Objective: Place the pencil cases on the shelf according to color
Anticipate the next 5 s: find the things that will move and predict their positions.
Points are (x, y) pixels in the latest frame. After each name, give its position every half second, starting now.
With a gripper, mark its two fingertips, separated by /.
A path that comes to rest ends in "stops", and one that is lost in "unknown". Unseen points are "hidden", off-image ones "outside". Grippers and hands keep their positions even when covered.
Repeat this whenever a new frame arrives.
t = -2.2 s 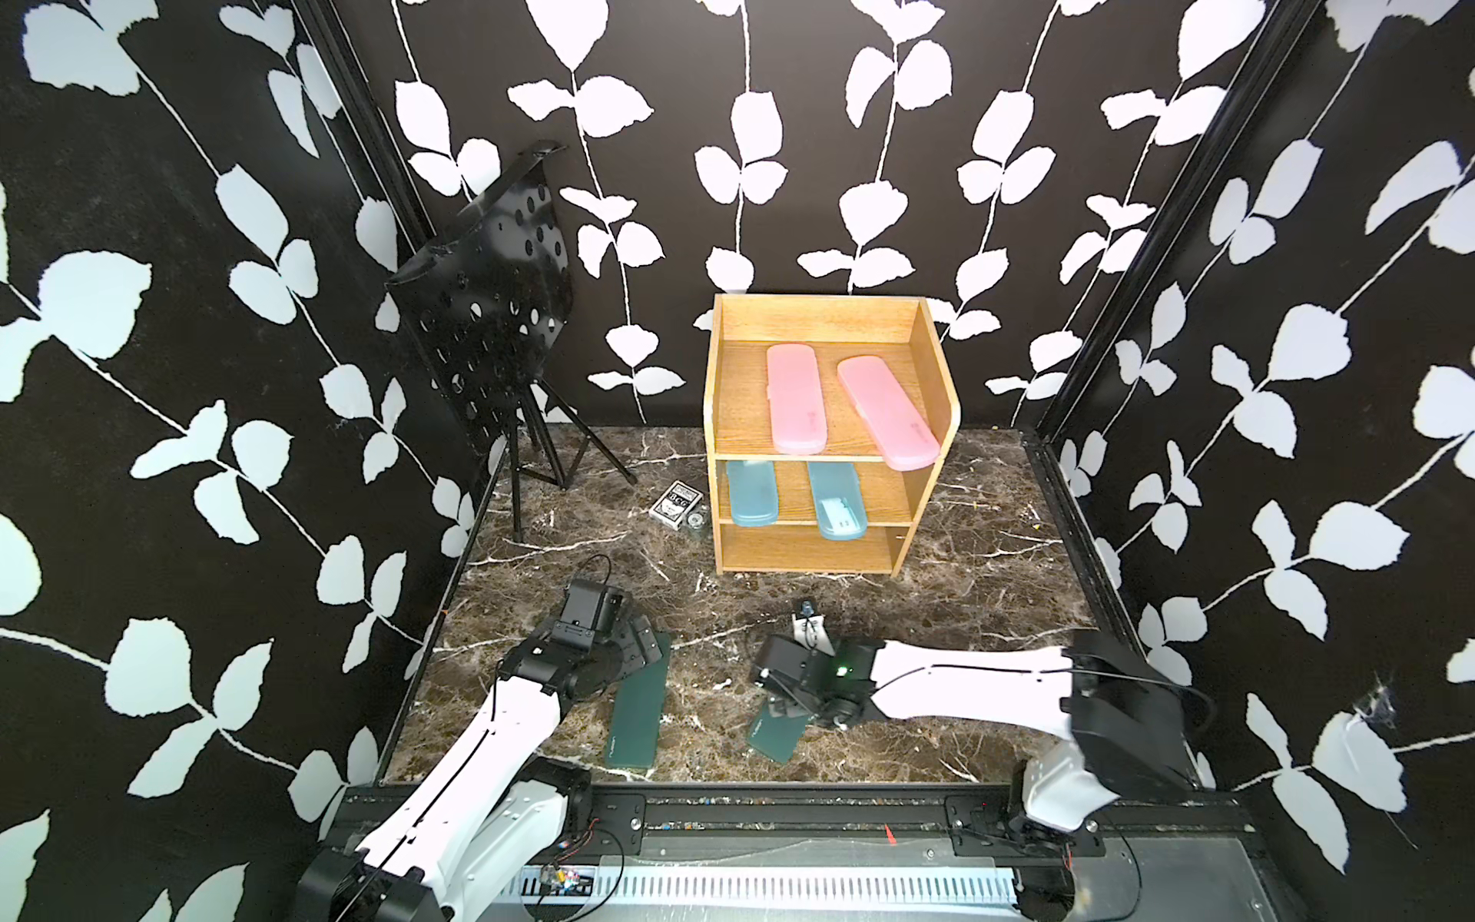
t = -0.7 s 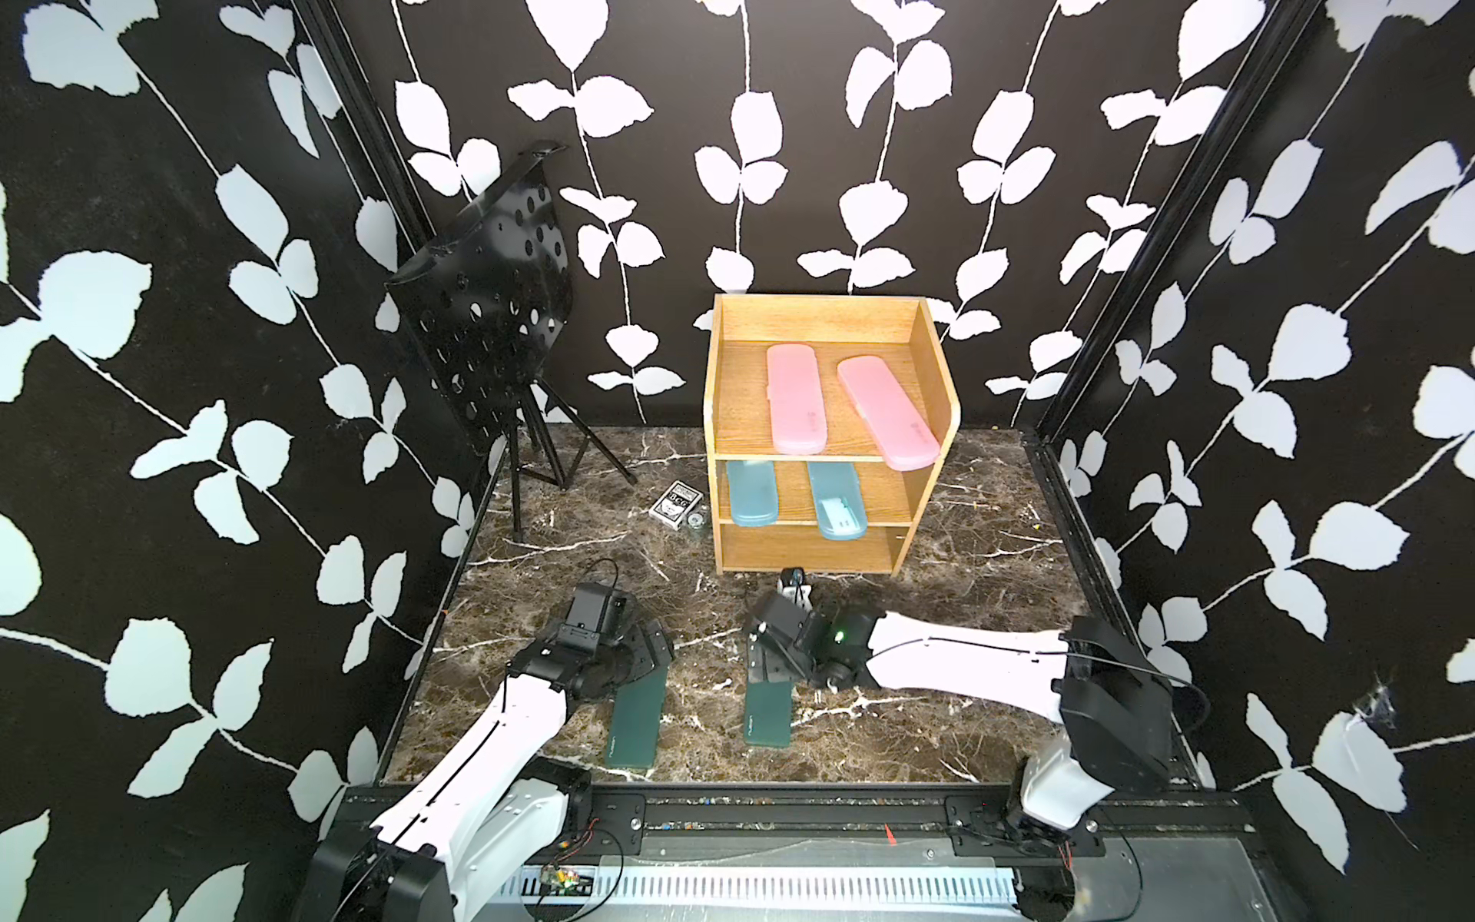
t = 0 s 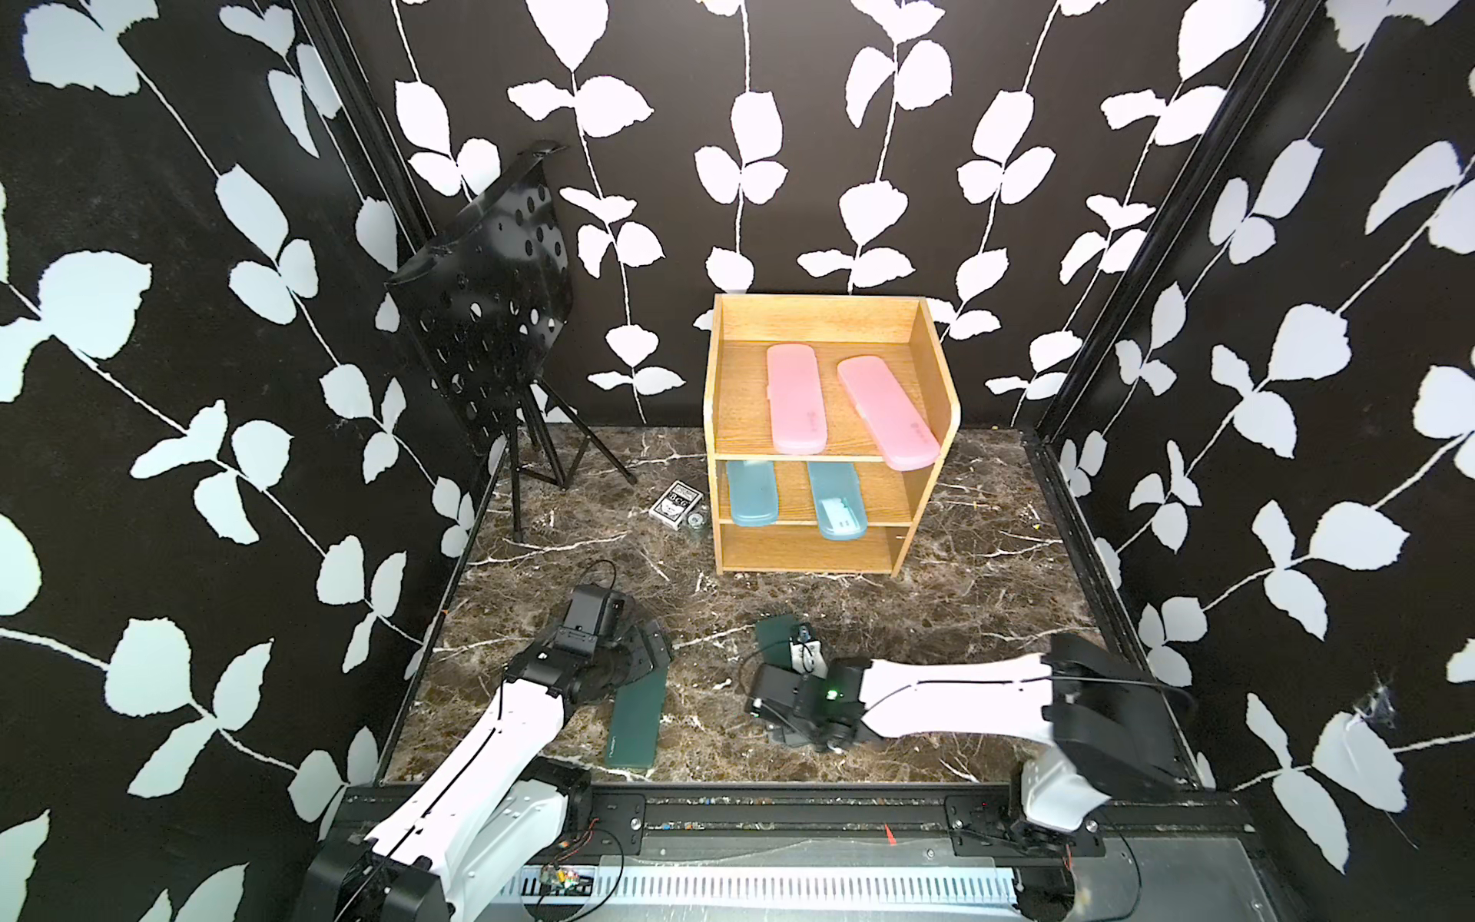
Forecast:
dark green pencil case: (781, 678) (790, 675) (801, 670) (835, 655) (857, 616) (846, 574) (846, 574) (846, 574) (846, 559) stops
dark green pencil case: (638, 701) (638, 701) (638, 701) (638, 701) (638, 701) (638, 701) (638, 701) (638, 701) (638, 701) (638, 701) (669, 706)
robot's left gripper: (621, 672)/(671, 645) (621, 676)/(671, 649) (620, 679)/(670, 652) (618, 682)/(669, 656) (623, 680)/(674, 654) (624, 676)/(676, 651) (620, 667)/(673, 644) (618, 679)/(671, 656) (617, 692)/(671, 669) (620, 696)/(674, 674) (661, 696)/(715, 677)
robot's right gripper: (779, 713)/(838, 703) (782, 733)/(837, 715) (785, 734)/(834, 721) (828, 719)/(868, 712) (850, 668)/(889, 666) (827, 615)/(875, 613) (835, 607)/(888, 606) (853, 649)/(883, 649) (843, 610)/(870, 611) (843, 597)/(877, 597) (828, 643)/(882, 642)

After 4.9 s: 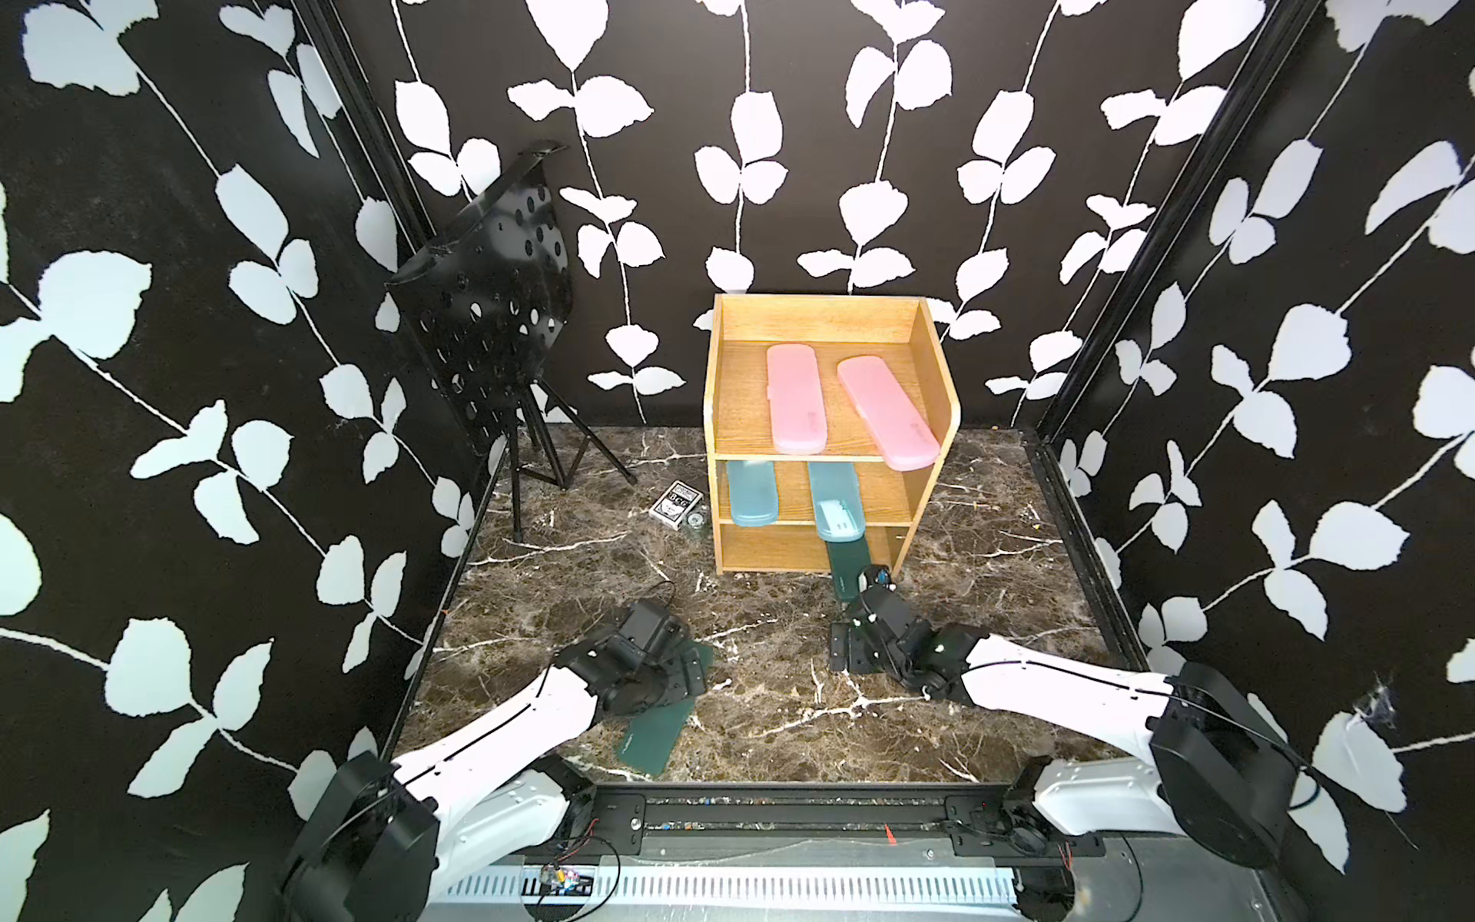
dark green pencil case: (666, 705) (690, 712) (692, 713) (692, 711) (711, 705) (705, 704) (727, 693) (740, 689) stops
robot's left gripper: (652, 696)/(705, 677) (662, 678)/(718, 661) (643, 721)/(701, 709) (672, 719)/(726, 702) (688, 705)/(741, 687) (666, 723)/(722, 712) (718, 700)/(769, 691) (681, 676)/(737, 669) (622, 665)/(681, 650) (596, 665)/(655, 647) (596, 678)/(654, 660)
robot's right gripper: (830, 639)/(882, 638) (844, 646)/(870, 647) (788, 687)/(806, 688) (735, 645)/(752, 648) (774, 640)/(795, 641) (758, 686)/(775, 686) (756, 651)/(793, 648) (763, 701)/(820, 683) (731, 727)/(789, 704) (704, 738)/(765, 723) (709, 757)/(769, 745)

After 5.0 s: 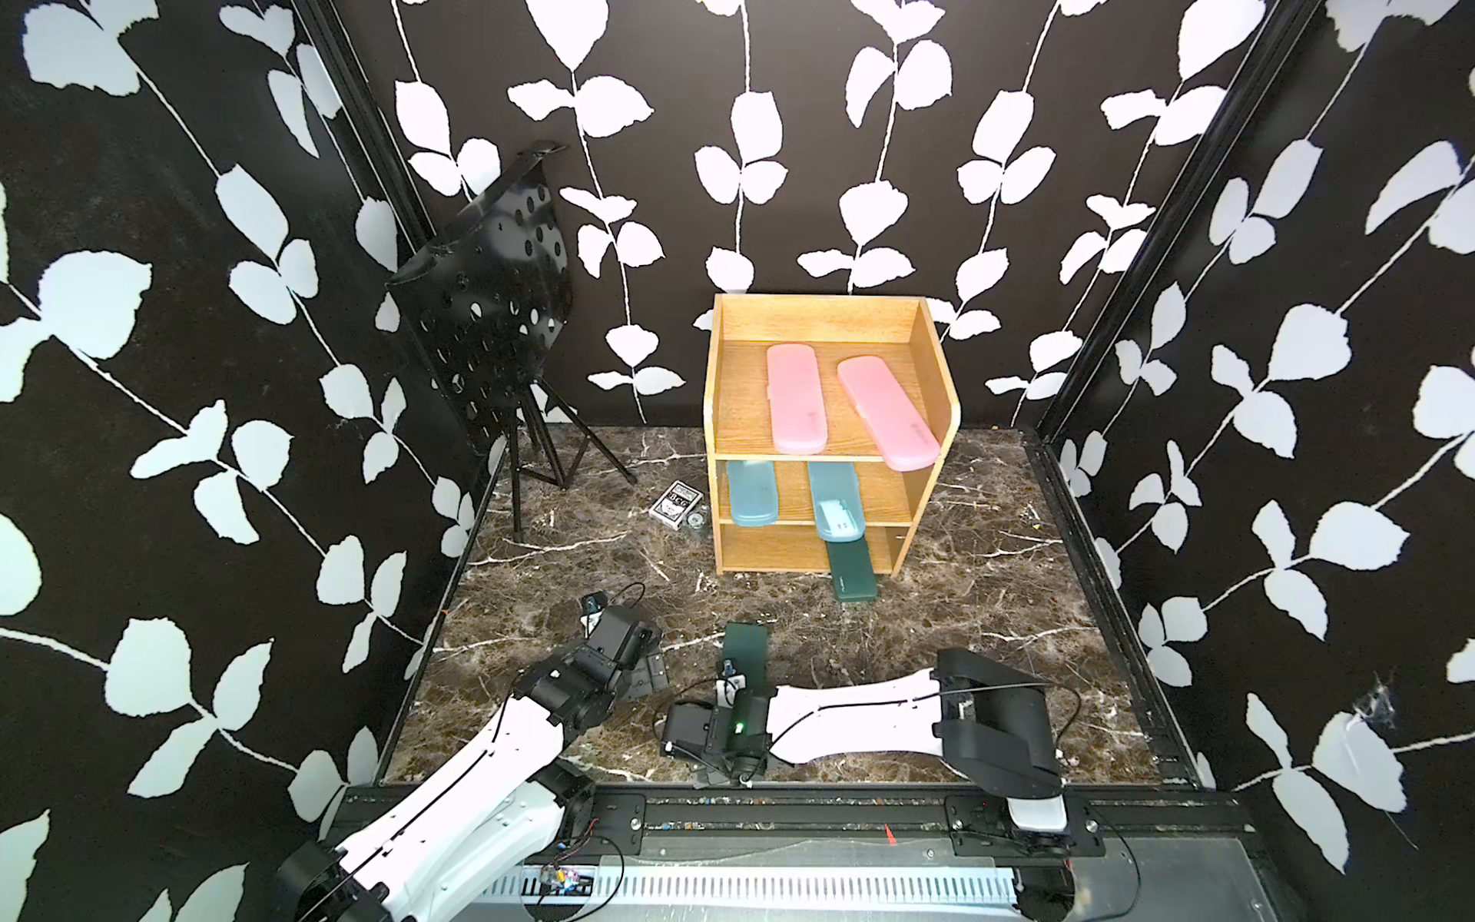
dark green pencil case: (740, 689) (754, 682) (761, 675) (786, 636) (770, 569) (767, 553) (767, 553) (764, 550) stops
robot's left gripper: (596, 677)/(655, 659) (597, 682)/(655, 663) (597, 685)/(655, 666) (599, 682)/(656, 665) (613, 662)/(670, 646) (620, 660)/(676, 646) (620, 650)/(676, 635) (613, 652)/(670, 639) (607, 654)/(665, 641) (595, 642)/(655, 629) (564, 612)/(626, 598)
robot's right gripper: (708, 756)/(769, 745) (746, 746)/(804, 739) (742, 741)/(790, 731) (776, 697)/(816, 691) (760, 626)/(796, 621) (748, 605)/(802, 600) (771, 649)/(801, 644) (778, 636)/(796, 632) (768, 597)/(788, 594) (763, 592)/(814, 583) (881, 579)/(944, 576)

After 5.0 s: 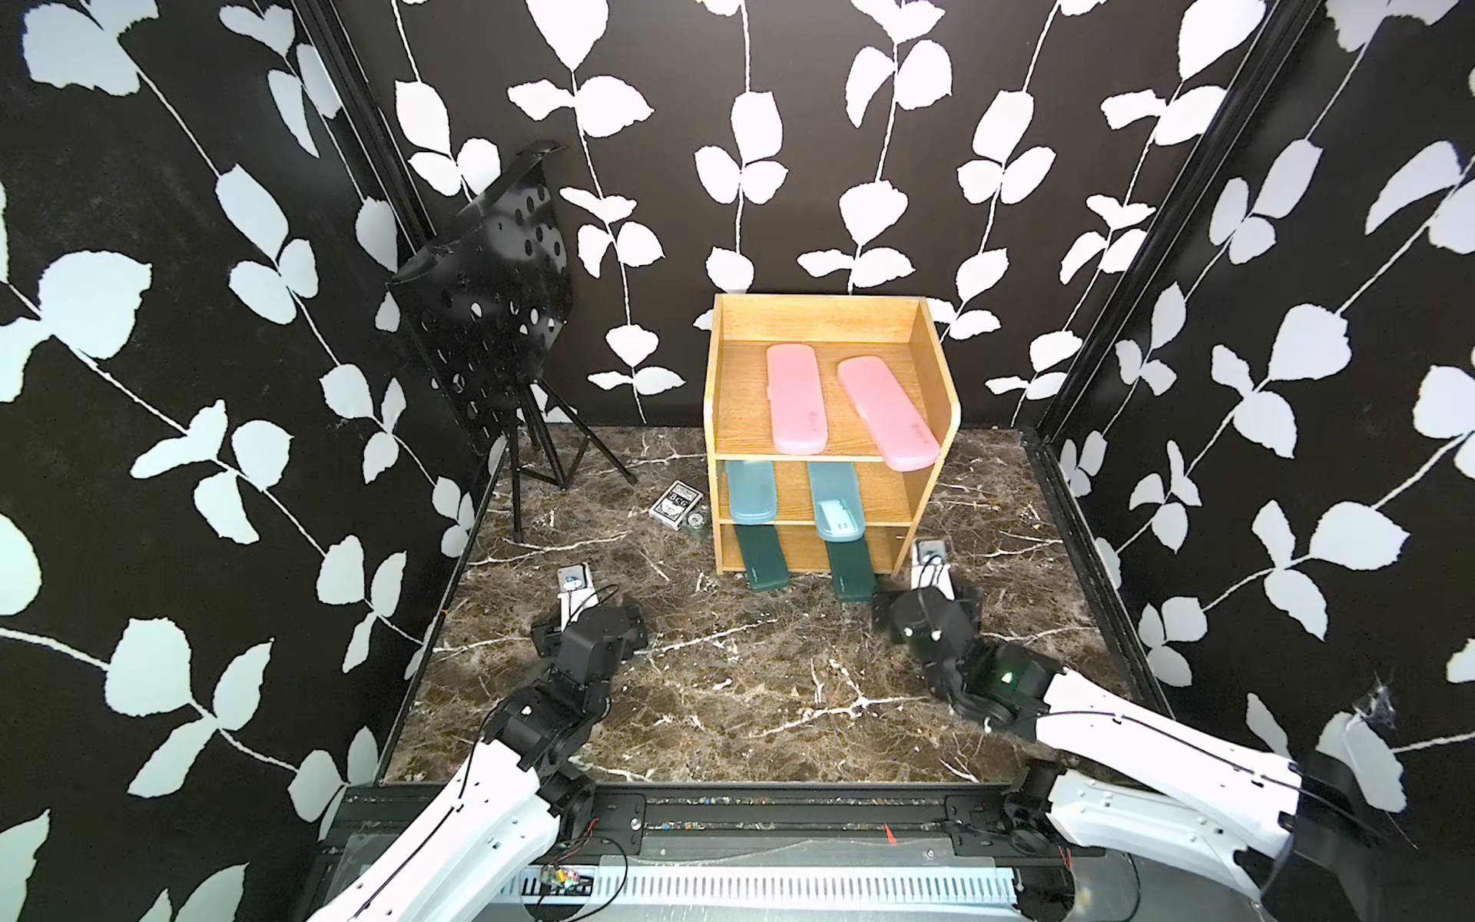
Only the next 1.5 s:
robot's left gripper: (564, 612)/(626, 598) (533, 593)/(591, 581) (559, 559)/(615, 556) (563, 547)/(618, 546)
robot's right gripper: (881, 579)/(944, 576) (967, 561)/(1029, 570) (974, 558)/(1033, 569) (962, 552)/(1018, 558)

